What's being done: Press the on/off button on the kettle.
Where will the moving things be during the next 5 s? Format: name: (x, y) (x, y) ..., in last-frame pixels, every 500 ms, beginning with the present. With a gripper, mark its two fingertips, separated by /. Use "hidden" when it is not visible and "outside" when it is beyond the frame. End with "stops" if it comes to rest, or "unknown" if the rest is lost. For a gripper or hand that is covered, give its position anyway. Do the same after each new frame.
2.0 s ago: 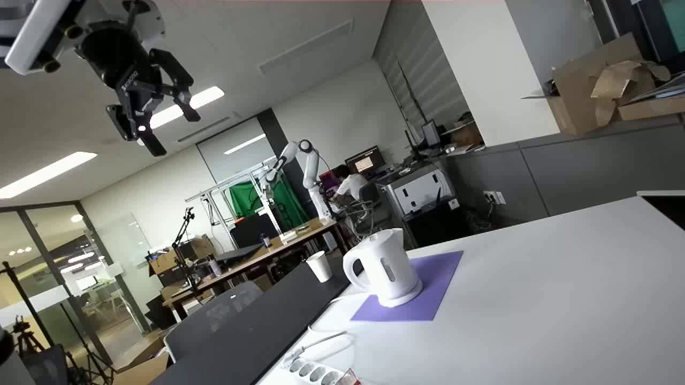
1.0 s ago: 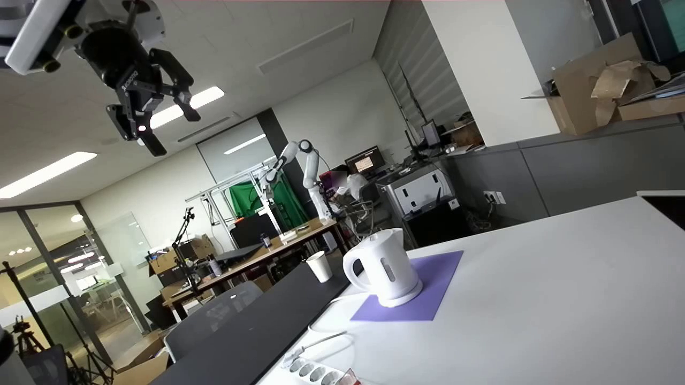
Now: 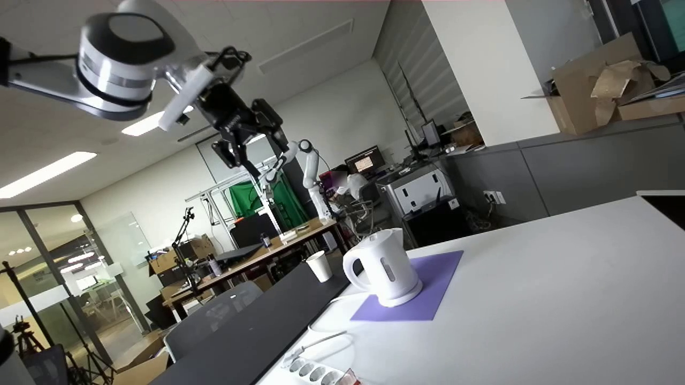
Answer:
gripper: (287, 151)/(260, 175) (327, 206)/(317, 215) (328, 232)/(328, 232) (328, 238)/(328, 238) (329, 238)/(328, 238) (329, 240)/(329, 240) (336, 246)/(336, 246) (338, 253)/(337, 253) (339, 255)/(339, 255) stops

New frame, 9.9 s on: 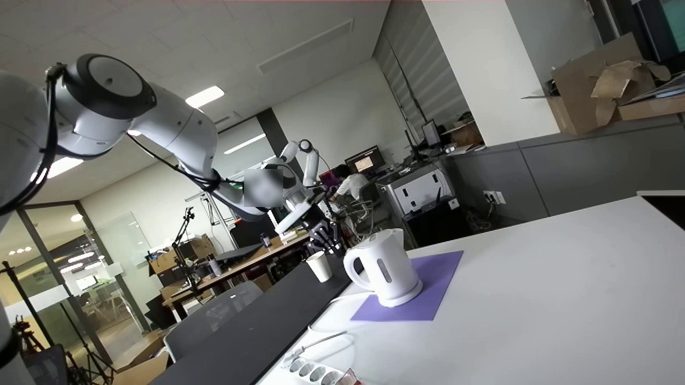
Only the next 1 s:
gripper: (342, 256)/(342, 256) (340, 232)/(340, 232) (339, 221)/(337, 222)

